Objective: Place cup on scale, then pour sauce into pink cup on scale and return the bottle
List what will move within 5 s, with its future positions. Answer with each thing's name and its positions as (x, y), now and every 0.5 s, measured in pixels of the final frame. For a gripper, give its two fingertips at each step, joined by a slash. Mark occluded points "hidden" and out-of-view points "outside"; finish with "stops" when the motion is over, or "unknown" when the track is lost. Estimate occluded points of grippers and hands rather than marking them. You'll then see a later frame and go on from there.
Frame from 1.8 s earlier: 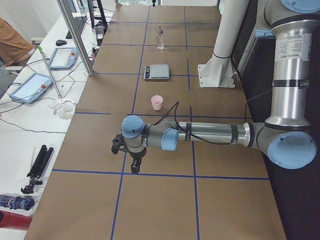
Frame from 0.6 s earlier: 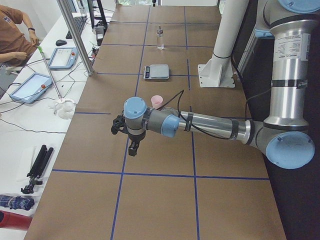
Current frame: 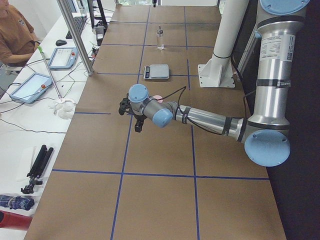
pink cup: (157, 103) (157, 103) (157, 103) hidden hidden hidden (155, 64) stops
robot's left gripper: (140, 130)/(145, 116) (148, 113)/(150, 101) (153, 110)/(154, 98) (156, 111)/(157, 101) (157, 109)/(157, 106) (155, 93)/(155, 92) (156, 72)/(156, 71) (159, 69)/(159, 69) (160, 69)/(160, 68) (161, 67)/(160, 61) (160, 67)/(159, 60)
robot's right gripper: (156, 8)/(155, 5) (157, 11)/(155, 8) (157, 12)/(156, 9) (158, 12)/(156, 9) (158, 12)/(156, 10) (158, 13)/(157, 10) (158, 13)/(156, 11) (158, 15)/(156, 14) (158, 16)/(156, 14) (159, 17)/(157, 16) (162, 27)/(159, 25)

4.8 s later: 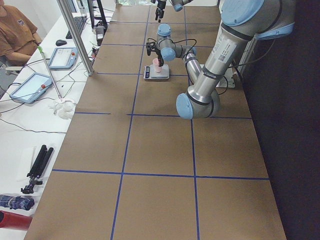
robot's left gripper: (161, 67)/(160, 59) (157, 68)/(156, 61) (149, 72)/(148, 64) (144, 77)/(144, 69) (141, 89)/(142, 78) (141, 92)/(143, 82) (141, 92)/(143, 81) (142, 90)/(143, 80) stops
robot's right gripper: (160, 23)/(157, 21) (167, 34)/(164, 32) (171, 41)/(168, 37) (168, 40)/(167, 35) (167, 42)/(166, 37) (164, 44)/(164, 40) (161, 46)/(161, 41) (160, 44)/(160, 39) (159, 43)/(159, 38) stops

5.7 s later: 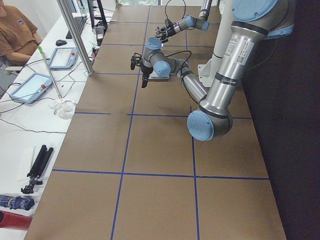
robot's right gripper: (157, 42)/(156, 37) (154, 46)/(153, 39) (154, 46)/(153, 38) (154, 47)/(152, 39) (154, 48)/(152, 41) (154, 48)/(151, 40) (153, 47)/(151, 40) stops

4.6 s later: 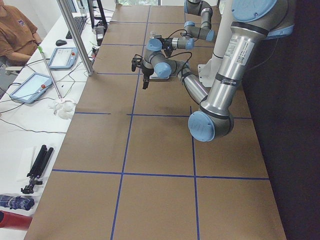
clear glass sauce bottle: (153, 41) (153, 40) (153, 40) (153, 39) (153, 39) (153, 39) hidden hidden hidden (162, 37) (162, 37)
robot's right gripper: (153, 45)/(150, 40) (152, 44)/(150, 39) (152, 44)/(150, 39) (152, 43)/(149, 38) (152, 43)/(149, 37) (152, 43)/(150, 36) (153, 45)/(152, 38) (155, 50)/(154, 42) (156, 49)/(156, 42) (157, 44)/(159, 39) (160, 40)/(161, 35)

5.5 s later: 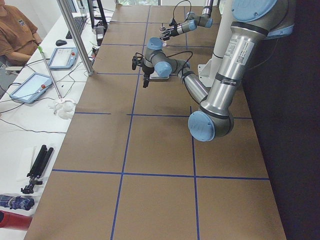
robot's right gripper: (160, 39)/(162, 35) (160, 40)/(162, 36) (160, 41)/(162, 37) (161, 42)/(162, 38) (161, 43)/(163, 38) (162, 43)/(164, 37) (166, 43)/(168, 37) (172, 43)/(172, 37) (175, 40)/(175, 34) (176, 39)/(176, 33) (172, 33)/(171, 28)

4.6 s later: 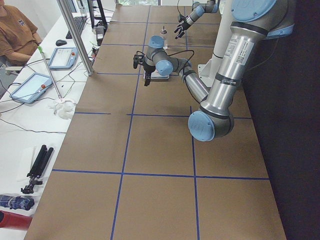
robot's left gripper: (146, 86)/(147, 75) (146, 86)/(147, 76) (139, 94)/(143, 84) (121, 115)/(129, 104) (110, 149)/(119, 135) (115, 171)/(123, 155) (118, 163)/(126, 148) (129, 168)/(136, 152) (134, 174)/(139, 157) (137, 174)/(140, 157) (135, 172)/(138, 155)
robot's right gripper: (176, 39)/(175, 33) (172, 32)/(170, 27) (163, 20)/(162, 15) (155, 10)/(153, 5) (156, 8)/(155, 5) (155, 7)/(155, 4) (155, 8)/(154, 4) (159, 8)/(158, 4) stops

